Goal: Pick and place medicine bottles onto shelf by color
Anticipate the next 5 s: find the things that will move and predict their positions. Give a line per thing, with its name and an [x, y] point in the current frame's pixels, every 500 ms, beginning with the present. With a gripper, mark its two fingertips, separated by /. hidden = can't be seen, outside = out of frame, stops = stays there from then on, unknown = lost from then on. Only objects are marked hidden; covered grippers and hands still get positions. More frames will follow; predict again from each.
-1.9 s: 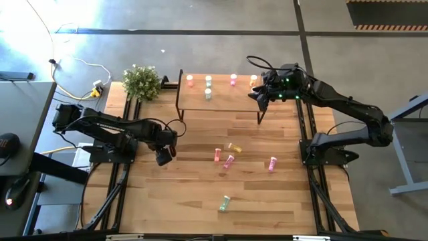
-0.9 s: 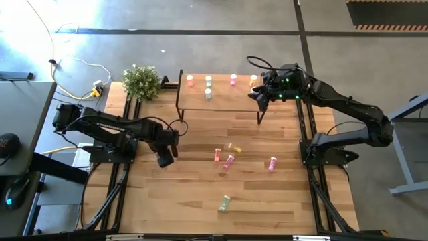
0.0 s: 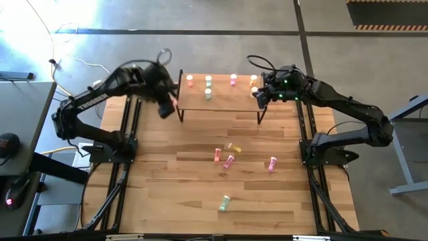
red medicine bottle: [174, 100] [178, 78] [187, 80] hidden hidden hidden hidden hidden hidden hidden hidden
robot's left gripper: [172, 98]/[173, 102] [176, 73]/[178, 77] [184, 81]/[185, 85] [189, 91]/[189, 94] [190, 92]/[190, 96] [190, 92]/[191, 96] [189, 90]/[190, 96] [190, 89]/[191, 95] [191, 85]/[192, 91] [192, 75]/[194, 81] [199, 93]/[200, 99]
robot's right gripper: [253, 94]/[258, 91] [252, 91]/[257, 88] [252, 89]/[257, 86] [252, 89]/[257, 86] [252, 90]/[258, 87] [252, 90]/[258, 87] [253, 91]/[258, 88] [253, 91]/[258, 88] [253, 91]/[258, 88] [251, 101]/[256, 100] [253, 125]/[258, 123]

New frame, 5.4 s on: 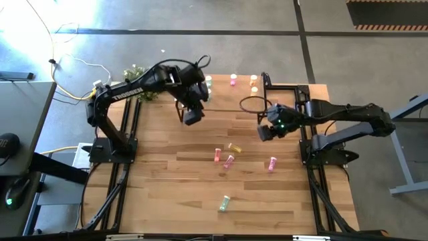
pink medicine bottle: [229, 161] [229, 161] [229, 161] hidden hidden hidden hidden hidden hidden [239, 136] [242, 114]
robot's left gripper: [204, 110]/[204, 116] [208, 133]/[209, 139] [209, 147]/[212, 154] [222, 152]/[227, 157] [226, 156]/[231, 162] [225, 159]/[230, 165] [223, 160]/[228, 166] [225, 164]/[227, 166] [230, 162]/[231, 165] [239, 138]/[240, 141] [240, 114]/[241, 118]
robot's right gripper: [261, 137]/[267, 135] [269, 135]/[276, 133] [267, 142]/[272, 138] [267, 142]/[271, 136] [266, 140]/[271, 135] [266, 138]/[270, 133] [266, 138]/[270, 133] [265, 138]/[270, 133] [259, 139]/[263, 134] [253, 130]/[255, 125] [248, 104]/[250, 99]

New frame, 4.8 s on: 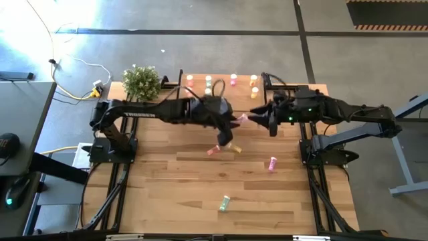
pink medicine bottle: [241, 120] [243, 104] [244, 100] [245, 98] [245, 98] [245, 98] [247, 90] [247, 85] [242, 81] [235, 83] [233, 86]
robot's left gripper: [239, 121]/[240, 125] [244, 107]/[245, 110] [245, 100]/[246, 103] [245, 100]/[246, 103] [244, 101]/[245, 104] [243, 100]/[244, 106] [228, 86]/[231, 94] [215, 83]/[217, 92] [206, 85]/[209, 94] stops
robot's right gripper: [248, 117]/[250, 112] [248, 98]/[252, 93] [246, 96]/[250, 91] [246, 95]/[249, 92] [246, 95]/[248, 93] [247, 94]/[249, 92] [249, 90]/[252, 88] [250, 85]/[253, 83] [243, 82]/[246, 79] [234, 90]/[238, 86] [232, 93]/[236, 90]

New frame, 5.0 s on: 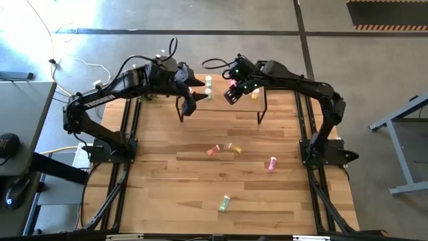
robot's left gripper: [205, 86]/[208, 95] [205, 86]/[208, 95] [206, 86]/[208, 95] [206, 86]/[208, 95] [206, 86]/[208, 95] [206, 86]/[208, 95] [203, 89]/[205, 98] [201, 104]/[202, 113] [197, 121]/[199, 131] [195, 135]/[198, 145] [195, 135]/[198, 145]
robot's right gripper: [232, 93]/[236, 90] [231, 94]/[235, 90] [230, 95]/[234, 91] [230, 95]/[234, 92] [230, 95]/[235, 90] [231, 92]/[236, 88] [236, 101]/[242, 97] [244, 135]/[249, 130] [258, 166]/[264, 161] [276, 173]/[282, 169] [275, 164]/[282, 164]

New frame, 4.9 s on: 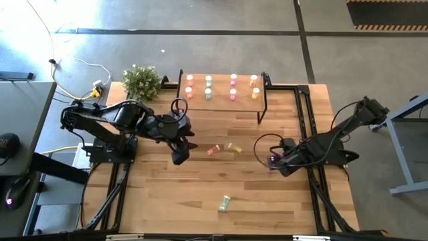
pink medicine bottle: [272, 164] [272, 164] [272, 164] hidden hidden [239, 149] [229, 146] [226, 145] stops
robot's left gripper: [195, 137]/[198, 146] [197, 130]/[199, 140] [199, 121]/[201, 131] [198, 110]/[201, 120] [199, 113]/[201, 122] [199, 117]/[201, 125] [209, 126]/[211, 133] [220, 135]/[223, 143] [223, 139]/[225, 146] stops
robot's right gripper: [274, 164]/[281, 164] [270, 163]/[277, 165] [270, 165]/[277, 167] [269, 168]/[274, 169] [261, 166]/[264, 166] [240, 157]/[243, 156] [227, 153]/[229, 150] [227, 151]/[228, 148] stops

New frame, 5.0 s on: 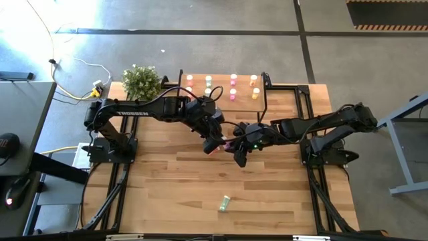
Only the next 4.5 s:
pink medicine bottle: [225, 143] [225, 142] [223, 133] [221, 115] [220, 99] [224, 95] [228, 92] [231, 92] [230, 106] [231, 113]
robot's left gripper: [225, 141]/[226, 144] [225, 140]/[226, 143] [223, 133]/[223, 137] [222, 116]/[223, 120] [220, 95]/[221, 99] [220, 82]/[221, 86] [219, 71]/[221, 75] [233, 91]/[234, 95] [231, 104]/[232, 108] [231, 111]/[231, 116]
robot's right gripper: [225, 149]/[226, 146] [224, 150]/[227, 144] [225, 143]/[229, 137] [235, 123]/[240, 118] [244, 108]/[249, 104] [252, 100]/[258, 97] [259, 91]/[265, 88] [260, 90]/[266, 87] [253, 102]/[257, 96] [239, 115]/[242, 109]

